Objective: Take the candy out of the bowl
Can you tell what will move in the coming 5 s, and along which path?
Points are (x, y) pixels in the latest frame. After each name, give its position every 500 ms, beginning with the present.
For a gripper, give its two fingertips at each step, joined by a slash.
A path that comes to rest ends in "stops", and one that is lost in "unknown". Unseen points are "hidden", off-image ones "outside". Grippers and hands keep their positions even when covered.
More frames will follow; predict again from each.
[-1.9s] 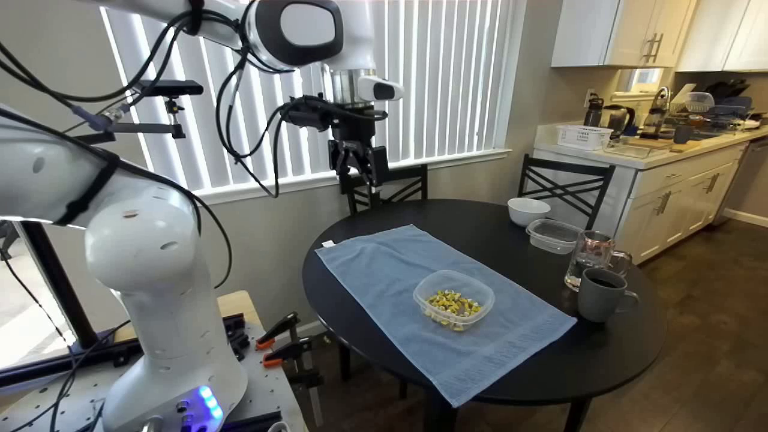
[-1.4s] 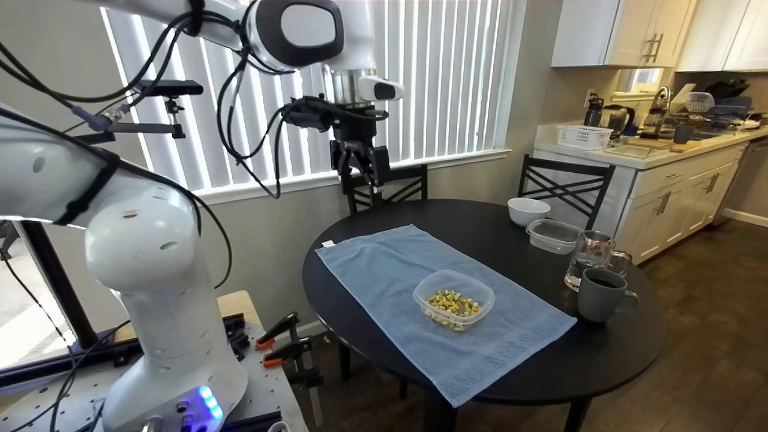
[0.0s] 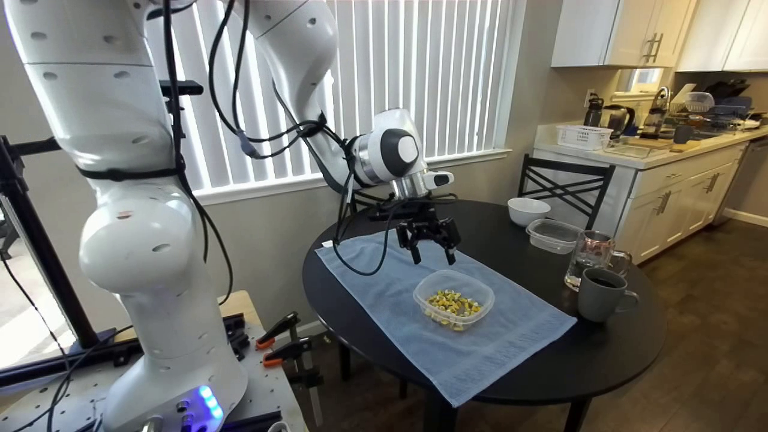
clear plastic bowl: (454, 300) (454, 300) (454, 300) (454, 300) (457, 301) (466, 304) (483, 305) (491, 306) (496, 305) (500, 302) (493, 275)
pile of yellow wrapped candies: (452, 307) (452, 307) (452, 307) (452, 307) (456, 309) (465, 311) (481, 312) (488, 313) (493, 313) (497, 310) (490, 285)
yellow wrapped candy: (456, 307) (456, 307) (456, 307) (456, 307) (460, 309) (469, 311) (485, 312) (491, 313) (497, 314) (501, 313) (493, 287)
yellow wrapped candy: (452, 300) (452, 300) (452, 300) (452, 300) (456, 301) (466, 304) (482, 305) (490, 307) (497, 305) (502, 302) (497, 277)
gripper: (451, 263)/(420, 263) (452, 265)/(427, 269) (434, 285)/(414, 285) (437, 285)/(415, 287) (447, 283)/(421, 287) (457, 282)/(429, 294) (474, 269)/(447, 289) (473, 278)/(456, 290) (464, 290)/(459, 292) (467, 288)/(465, 288) (471, 261)/(469, 261)

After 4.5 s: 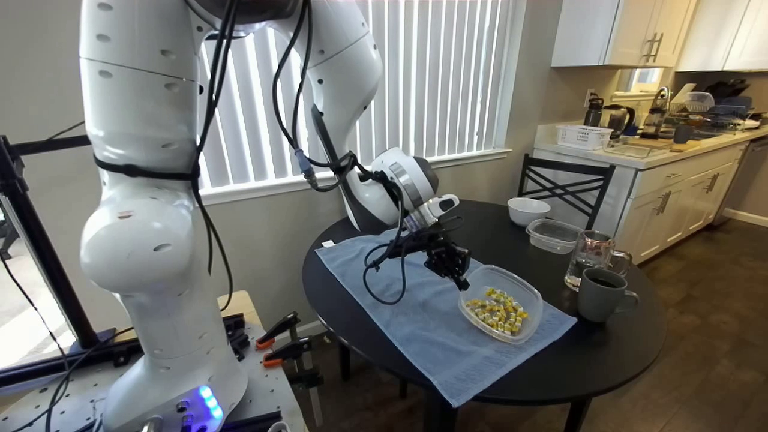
clear plastic bowl: (500, 304) (493, 277) (486, 250) (464, 223) (439, 208) (435, 205) (448, 205) (453, 214) (457, 207) (462, 199) (468, 190)
pile of yellow wrapped candies: (498, 312) (490, 287) (482, 261) (460, 239) (435, 224) (432, 221) (447, 233) (453, 274) stops
yellow wrapped candy: (502, 314) (493, 289) (485, 264) (462, 241) (438, 226) (434, 223) (448, 226) (452, 243) (477, 276) (503, 308) (518, 328)
yellow wrapped candy: (503, 304) (497, 279) (492, 254) (471, 234) (445, 220) (442, 217) (457, 219) (456, 234) (463, 227) (469, 220) (477, 210)
gripper: (466, 288)/(465, 288) (470, 264)/(469, 264) (463, 231)/(462, 230) (443, 208)/(442, 207) (419, 192)/(418, 192) (417, 190)/(416, 189) (426, 191)/(426, 190) (427, 202)/(426, 201) (447, 176)/(446, 175) (434, 176)/(433, 175) (433, 187)/(432, 186)

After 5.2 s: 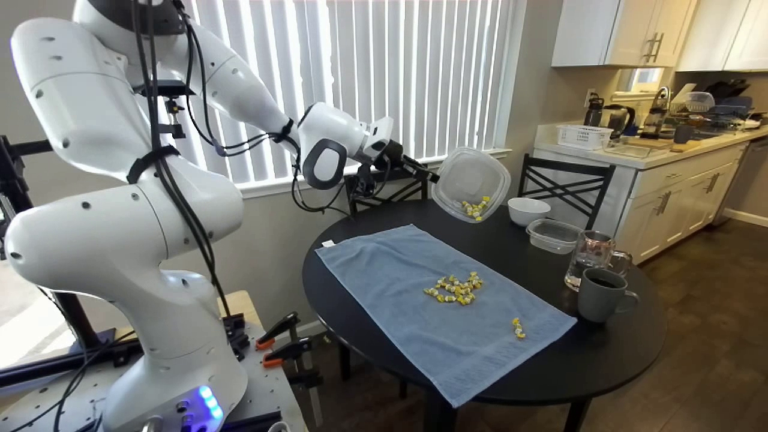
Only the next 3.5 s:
clear plastic bowl: (472, 185) (465, 173) (464, 187) (467, 140) (469, 169) (471, 214) (476, 236) (480, 258)
pile of yellow wrapped candies: (458, 274) (455, 286) stops
yellow wrapped candy: (481, 204) (471, 196) (473, 208) (455, 211) (439, 274) (432, 323) stops
gripper: (436, 179)/(436, 179) (432, 174)/(432, 174) (432, 191)/(432, 191) (434, 150)/(433, 149) (438, 169)/(438, 169) (440, 212)/(439, 212) (442, 215)/(440, 213) (447, 218)/(440, 212)

